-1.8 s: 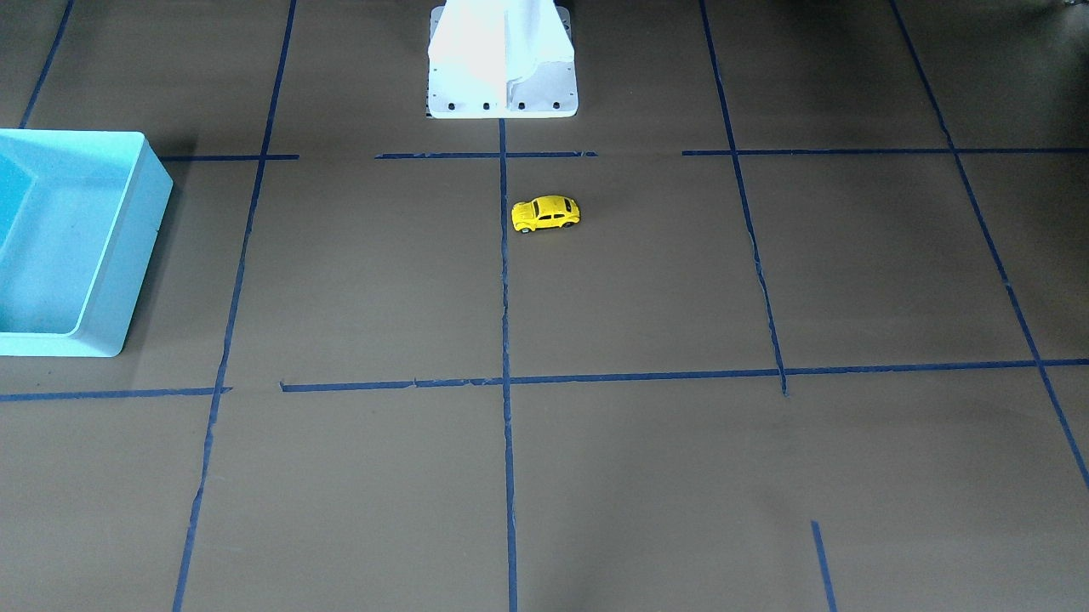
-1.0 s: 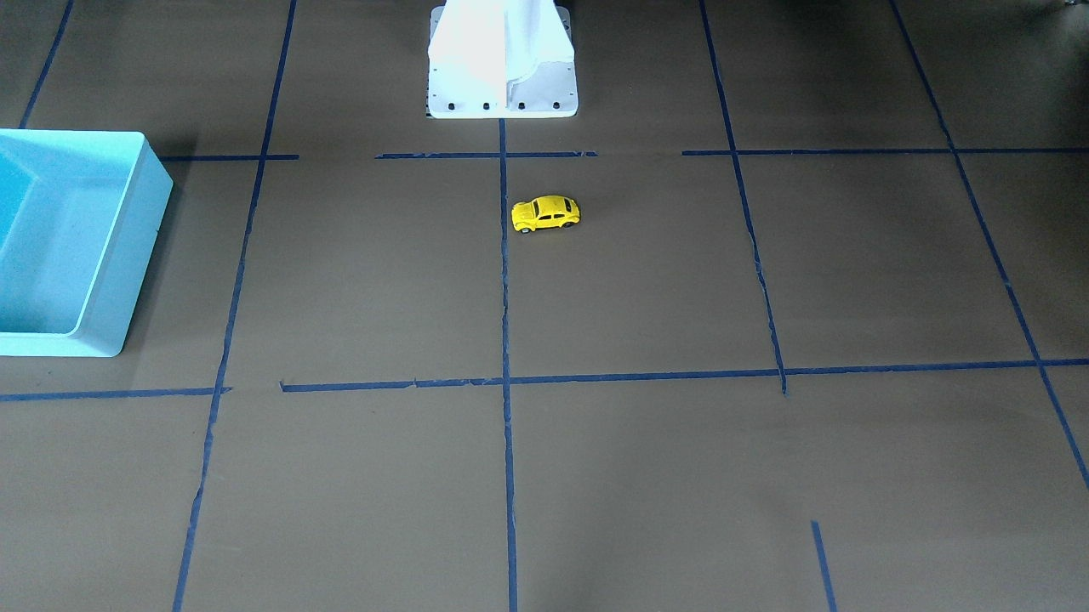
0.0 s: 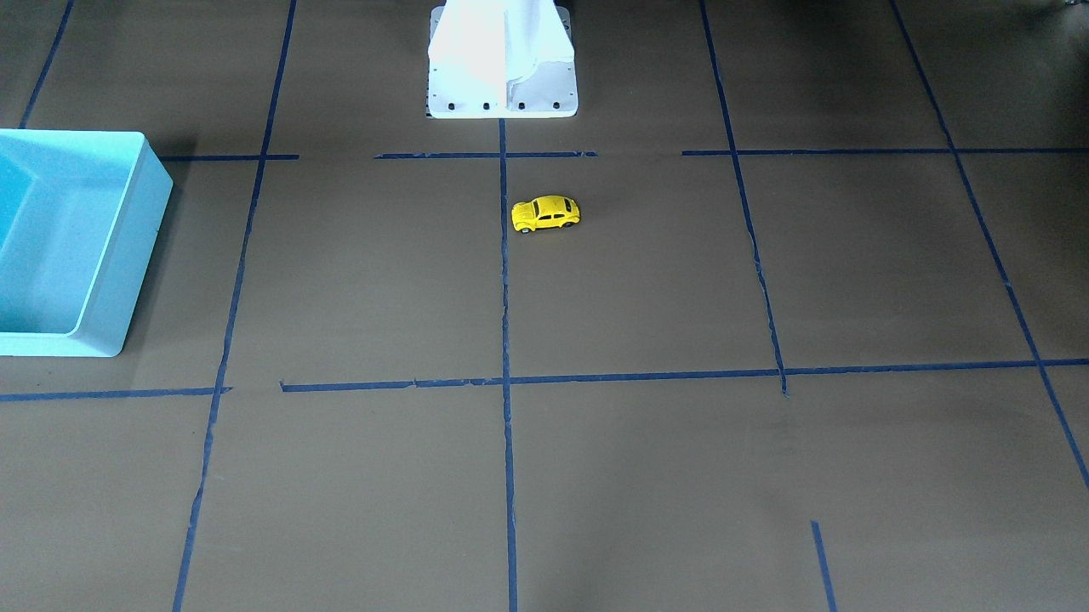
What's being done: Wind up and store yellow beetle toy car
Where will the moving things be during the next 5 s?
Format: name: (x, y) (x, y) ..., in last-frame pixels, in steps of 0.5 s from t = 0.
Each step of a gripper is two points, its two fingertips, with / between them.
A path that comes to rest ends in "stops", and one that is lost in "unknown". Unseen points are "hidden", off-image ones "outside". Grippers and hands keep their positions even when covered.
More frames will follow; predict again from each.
robot's left gripper: outside outside/(1087, 175) (1056, 208)/(978, 180) (906, 230)/(840, 189) (735, 221)/(700, 175) (627, 218)/(611, 171) (588, 216)/(574, 170) (560, 233)/(546, 187) (550, 230)/(536, 184) (543, 232)/(530, 188) (537, 233)/(526, 189)

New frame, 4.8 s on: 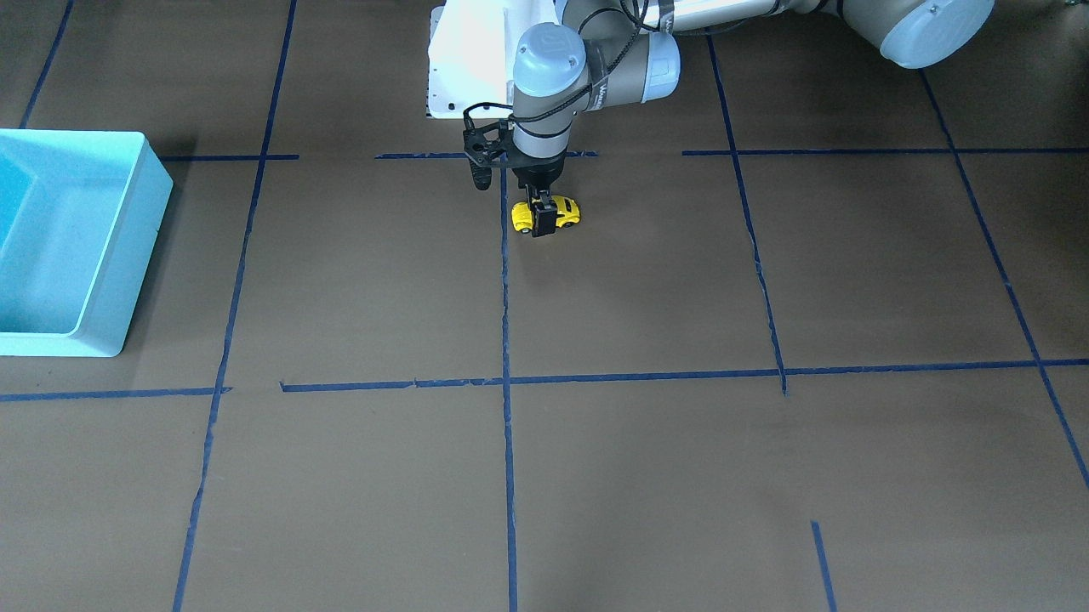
yellow beetle toy car: (546, 212) (546, 212) (547, 212) (546, 216) (539, 227) (528, 240) (532, 247) (568, 245) (577, 241) (505, 240) (410, 242)
robot's left gripper: (539, 233)/(527, 189) (535, 232)/(525, 191) (534, 228)/(528, 204) (534, 233)/(529, 208) (522, 244)/(517, 219) (511, 254)/(507, 229) (516, 260)/(513, 235) (546, 257)/(543, 232) (615, 252)/(609, 221) (673, 261)/(658, 215) (712, 269)/(692, 222)

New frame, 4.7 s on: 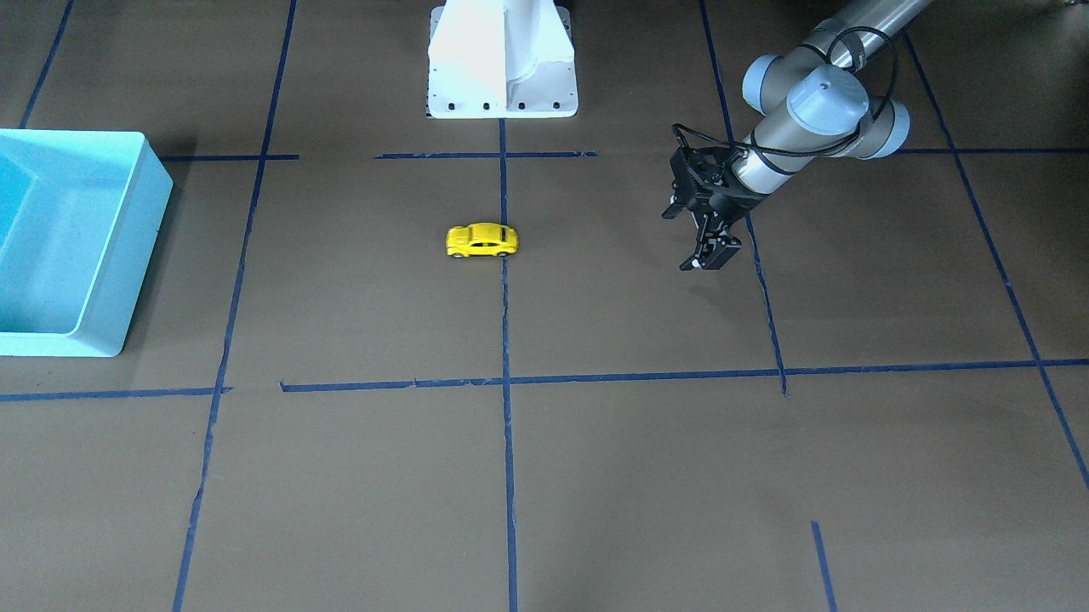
yellow beetle toy car: (482, 240) (374, 243) (267, 246) (196, 248) stops
robot's left gripper: (684, 266)/(668, 219) (726, 264)/(704, 215) (798, 257)/(765, 205) (914, 253)/(862, 207) (1061, 231)/(992, 204) outside/(1074, 204) outside outside outside stops
robot's right gripper: outside outside outside outside outside outside (122, 200)/(59, 244) (225, 206)/(190, 256) (236, 207)/(219, 257) (224, 215)/(210, 264) (220, 221)/(207, 269)

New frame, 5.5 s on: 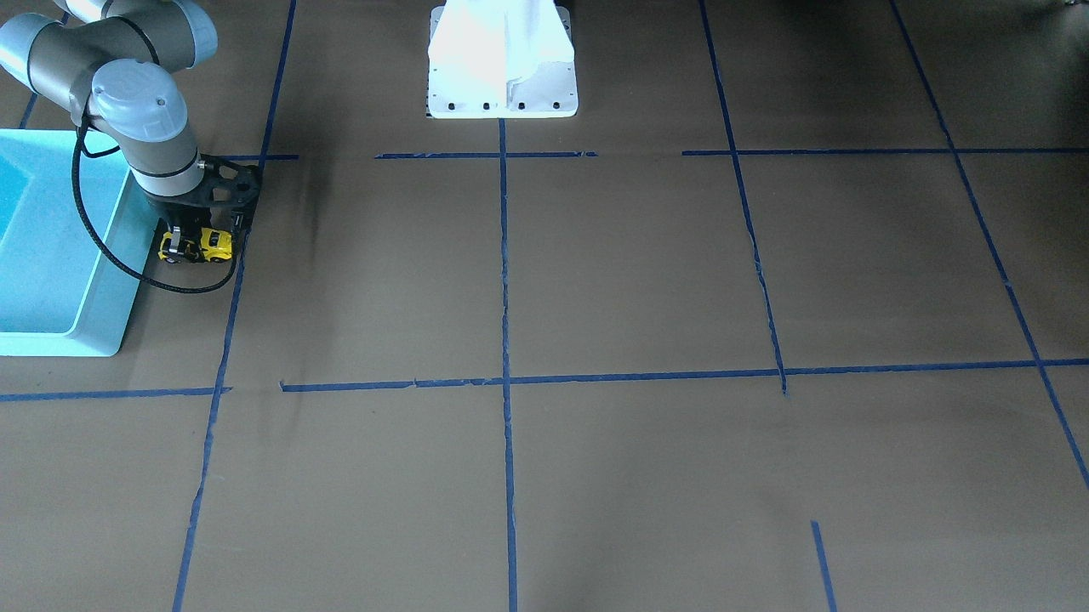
yellow beetle toy car: (196, 245) (141, 234) (87, 223) (52, 224) (53, 241) (55, 247) stops
robot's right gripper: (219, 237)/(212, 261) (181, 193)/(170, 217) (95, 176)/(85, 202) (76, 223)/(67, 248) (77, 236)/(67, 261) (78, 239)/(69, 264) (85, 247)/(76, 272) (90, 233)/(72, 282) (79, 218)/(54, 271) outside outside

